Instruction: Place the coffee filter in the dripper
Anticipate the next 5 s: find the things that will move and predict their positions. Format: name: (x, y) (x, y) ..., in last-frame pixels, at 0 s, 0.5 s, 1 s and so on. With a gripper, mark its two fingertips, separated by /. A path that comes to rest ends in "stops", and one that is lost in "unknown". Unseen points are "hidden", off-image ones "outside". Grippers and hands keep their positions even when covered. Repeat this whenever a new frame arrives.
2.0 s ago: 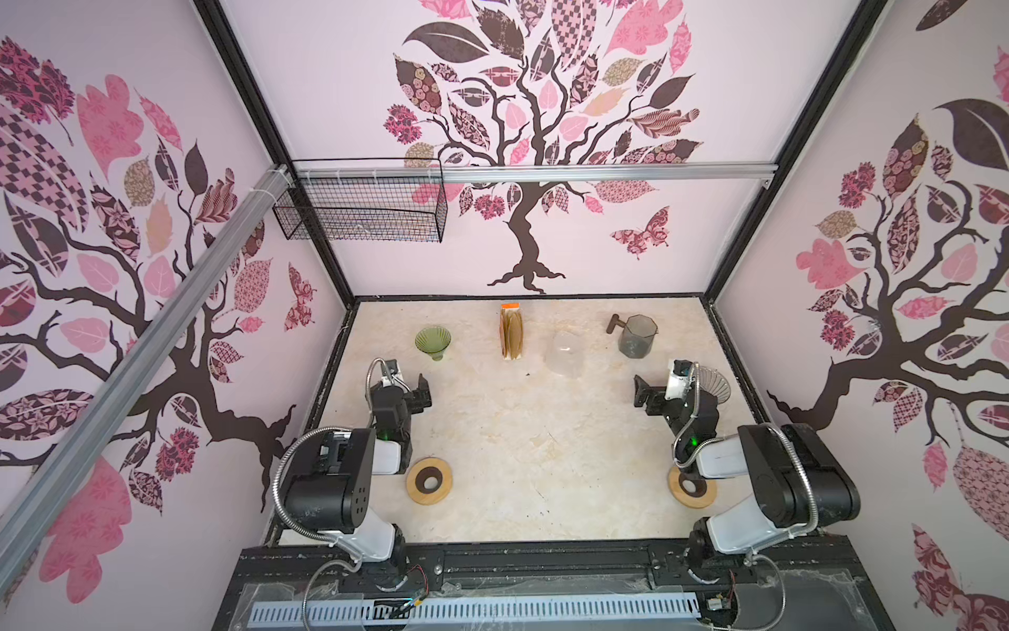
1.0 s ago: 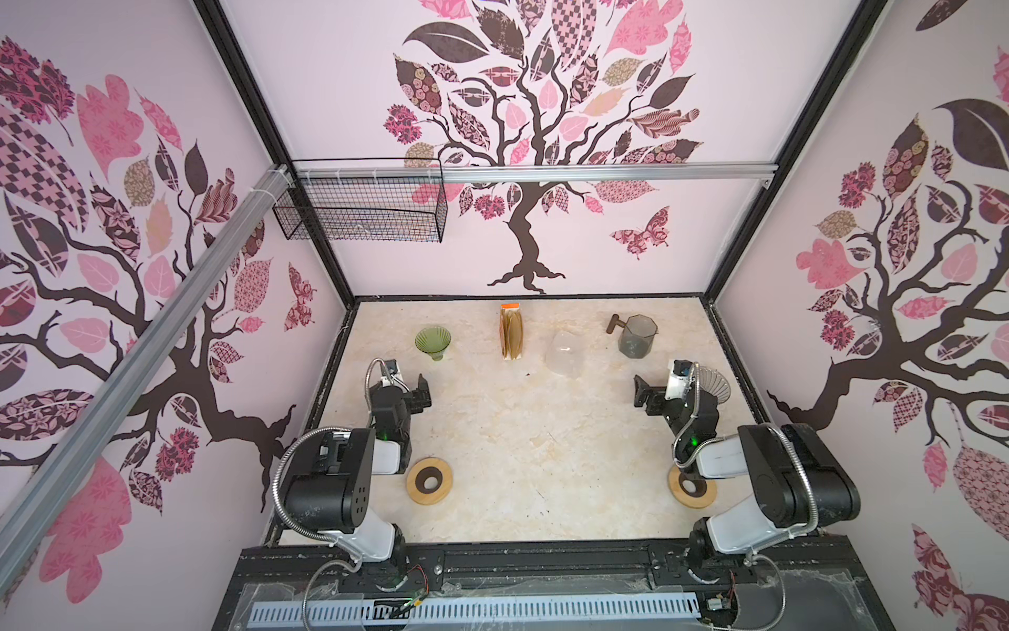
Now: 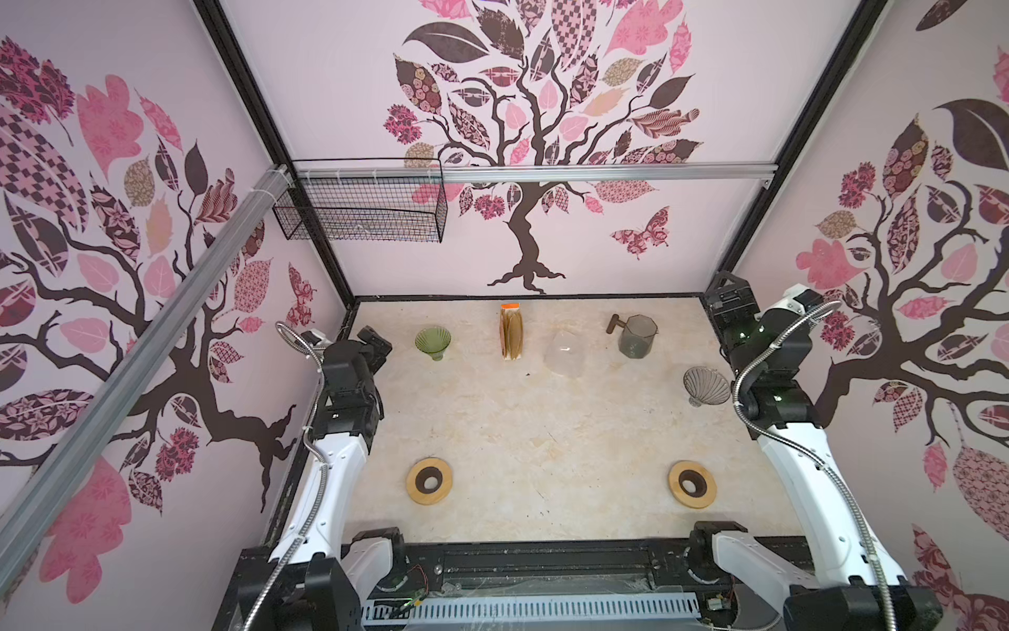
grey glass carafe with brown handle: (635, 334) (635, 334) (635, 334) (635, 334) (635, 334) (635, 334) (634, 334) (632, 335) (630, 355) (622, 381) (593, 409)
left gripper: (367, 327)/(391, 345) (391, 302)/(415, 315) (445, 312)/(466, 329) (480, 351)/(497, 374) (498, 364)/(510, 389) stops
right gripper: (705, 295)/(724, 271) (689, 284)/(707, 269) (668, 294)/(691, 277) (643, 305)/(659, 283) (627, 301)/(638, 283) (624, 309)/(635, 293) (622, 319)/(631, 309) (624, 321)/(631, 316) (621, 339)/(628, 334) (612, 364)/(618, 359) (584, 395)/(588, 389)

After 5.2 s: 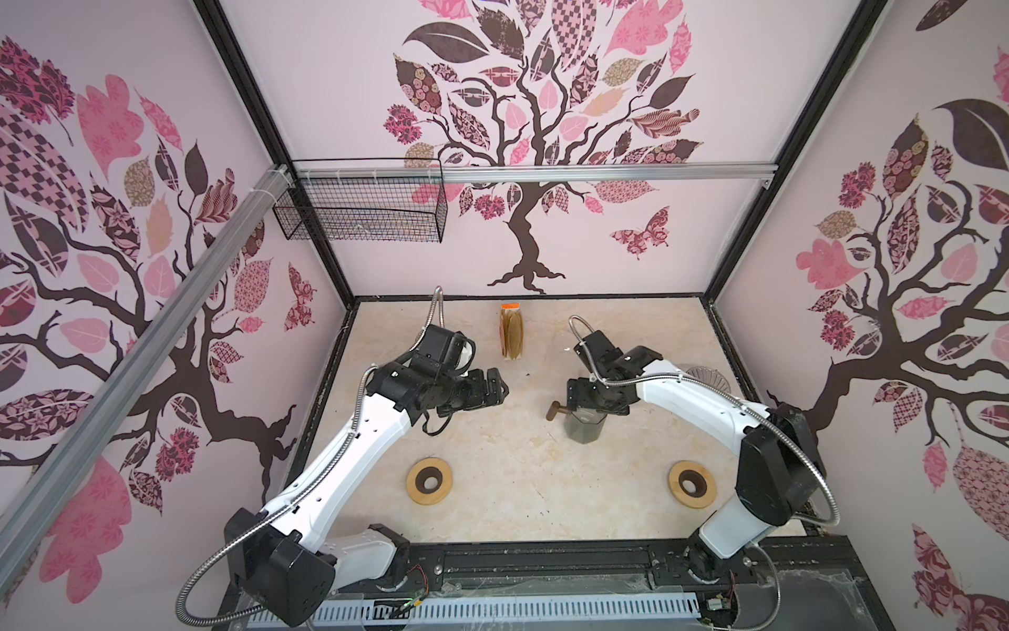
grey glass carafe with brown handle: (582, 420) (555, 428) stops
left gripper: (495, 369)/(508, 393) (490, 370)/(503, 394) (485, 371)/(498, 394) (469, 376)/(483, 400) (438, 409)/(456, 430) (417, 447)/(437, 461) (423, 455)/(436, 460) (430, 459)/(437, 460) stops
right gripper: (572, 407)/(575, 401) (543, 418)/(546, 410) (530, 411)/(531, 394) (534, 402)/(533, 377) (569, 423)/(561, 399) (601, 452)/(586, 432) (596, 455)/(580, 437) (591, 458)/(573, 441) (588, 461)/(571, 445) stops

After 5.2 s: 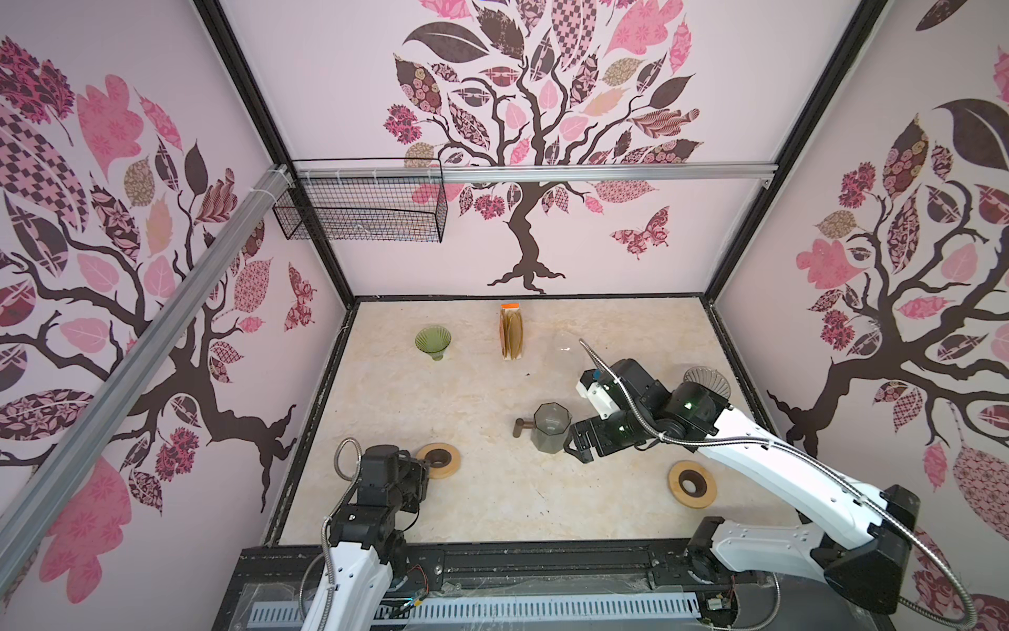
wooden ring holder: (437, 461) (439, 454) (444, 432) (472, 403) (524, 396) (547, 397) (549, 405) (551, 412) stops
left gripper: (435, 456)/(440, 462) (436, 450)/(438, 457) (439, 429)/(439, 437) (463, 400)/(463, 407) (513, 389)/(512, 396) (535, 389)/(533, 396) (538, 396)/(536, 403) (541, 403)/(538, 410) stops
right gripper: (582, 462)/(564, 448) (582, 462)/(564, 448) (584, 455)/(566, 440) (590, 440)/(573, 425) (600, 432)/(584, 413) (604, 431)/(588, 410) (605, 433)/(589, 413) stops

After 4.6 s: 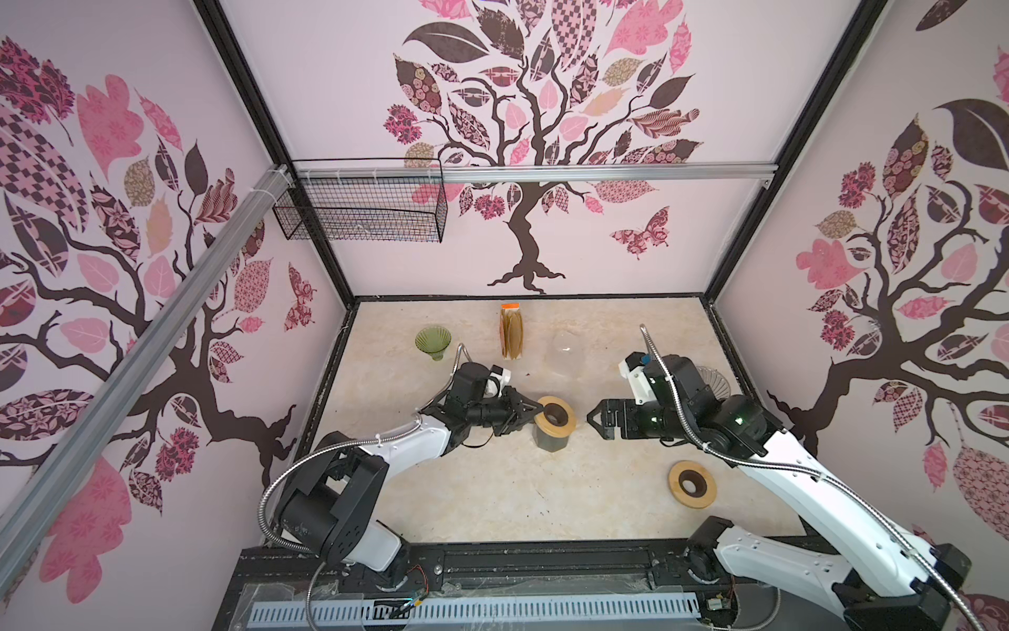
left gripper: (545, 407)/(541, 415) (543, 405)/(538, 413) (540, 403)/(535, 412) (538, 404)/(535, 412) (539, 405)/(536, 413) (541, 405)/(537, 413) (542, 404)/(538, 413) (544, 404)/(539, 413) (537, 399)/(528, 413) (521, 388)/(515, 404) (480, 356)/(500, 369)
right gripper: (604, 439)/(587, 418) (603, 439)/(586, 418) (602, 440)/(585, 418) (602, 440)/(585, 420) (601, 440)/(584, 420) (600, 440)/(583, 420) (600, 440)/(582, 421) (599, 440)/(582, 421) (593, 440)/(577, 424) (583, 438)/(571, 424) (562, 427)/(556, 415)

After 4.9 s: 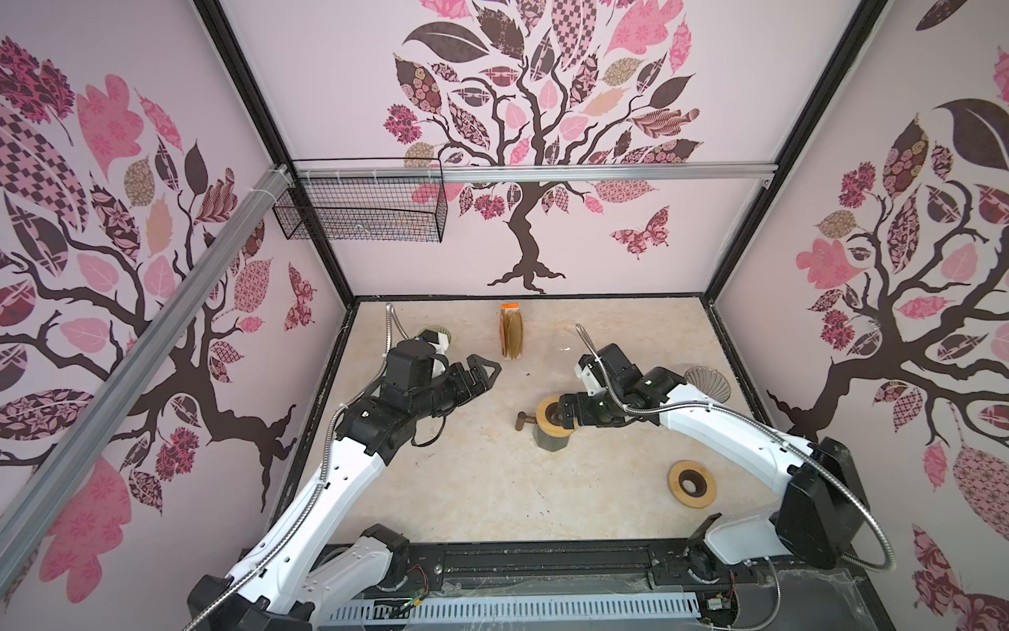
left gripper: (481, 357)/(501, 369) (475, 354)/(495, 368) (473, 353)/(494, 368) (454, 352)/(472, 369) (428, 337)/(444, 353) (428, 330)/(438, 344) stops
right gripper: (564, 428)/(558, 415) (554, 425)/(546, 413) (553, 422)/(547, 411) (568, 404)/(561, 386) (595, 403)/(579, 380) (609, 420)/(589, 394) (615, 435)/(593, 410) stops

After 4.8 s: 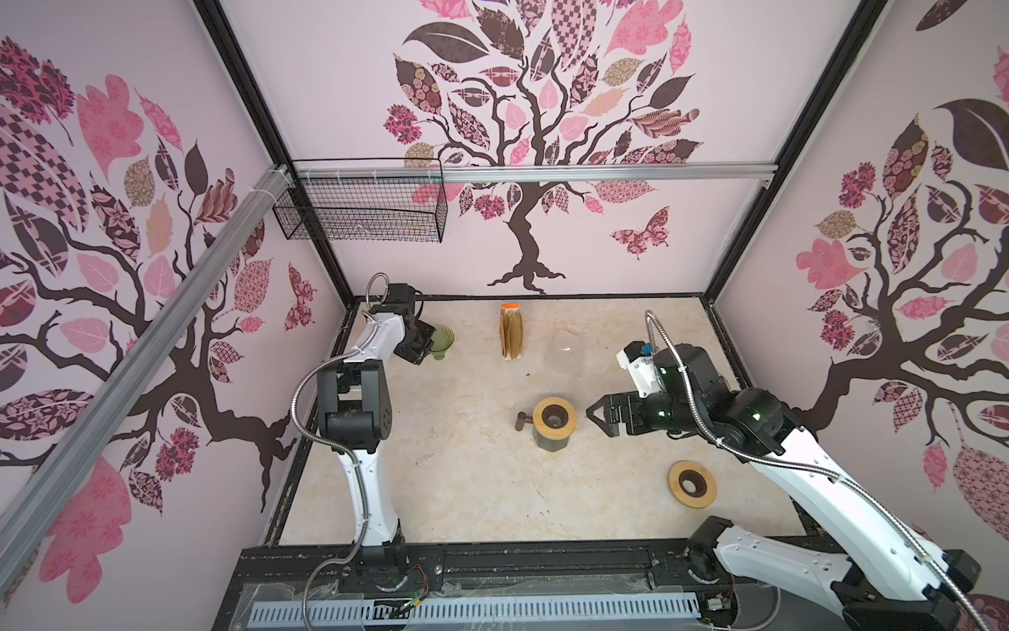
green ribbed glass dripper: (437, 339) (443, 341) (450, 343) (482, 355) (512, 371) (541, 388) (558, 399) (556, 403) stops
left gripper: (434, 331)/(434, 339) (437, 339)/(438, 346) (441, 347)/(442, 353) (470, 361)/(470, 368) (498, 372)/(497, 378) (527, 382)/(524, 389) (544, 389)/(540, 397) stops
right gripper: (609, 437)/(587, 412) (610, 438)/(588, 413) (612, 439)/(589, 414) (613, 440)/(590, 413) (612, 438)/(590, 413) (611, 435)/(590, 412) (607, 431)/(587, 410) (598, 425)/(580, 407) (590, 419)/(573, 404) (583, 416)/(571, 403) (579, 412)/(572, 401)

